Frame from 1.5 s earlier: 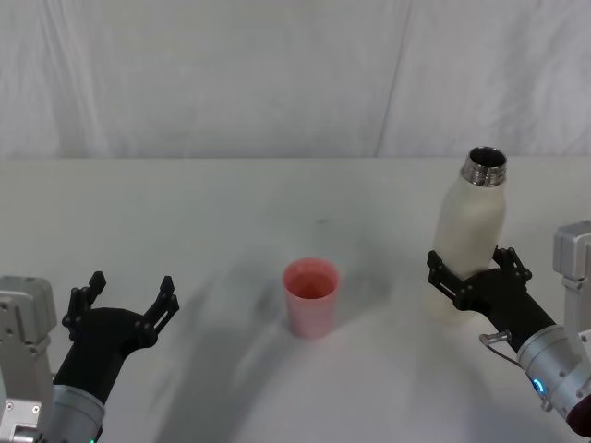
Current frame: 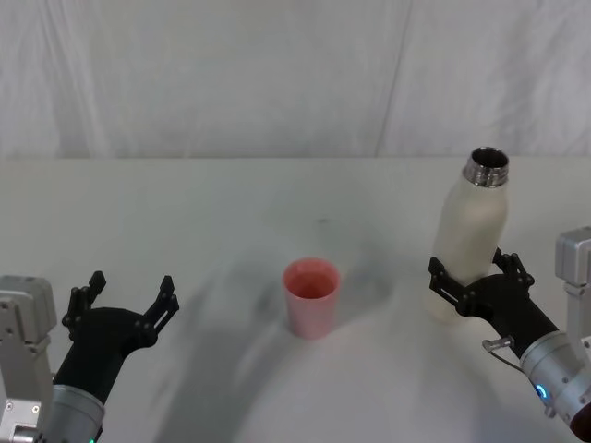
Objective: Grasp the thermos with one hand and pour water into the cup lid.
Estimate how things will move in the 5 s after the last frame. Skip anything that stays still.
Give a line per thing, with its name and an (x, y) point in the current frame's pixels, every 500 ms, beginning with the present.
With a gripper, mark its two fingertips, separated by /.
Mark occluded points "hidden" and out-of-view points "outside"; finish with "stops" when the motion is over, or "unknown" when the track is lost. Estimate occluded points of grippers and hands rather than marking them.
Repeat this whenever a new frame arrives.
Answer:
robot's right gripper: (433, 256)/(486, 245) (431, 270)/(484, 257) (431, 285)/(484, 272) (447, 289)/(504, 277) (453, 280)/(514, 265) (461, 282)/(523, 268) stops

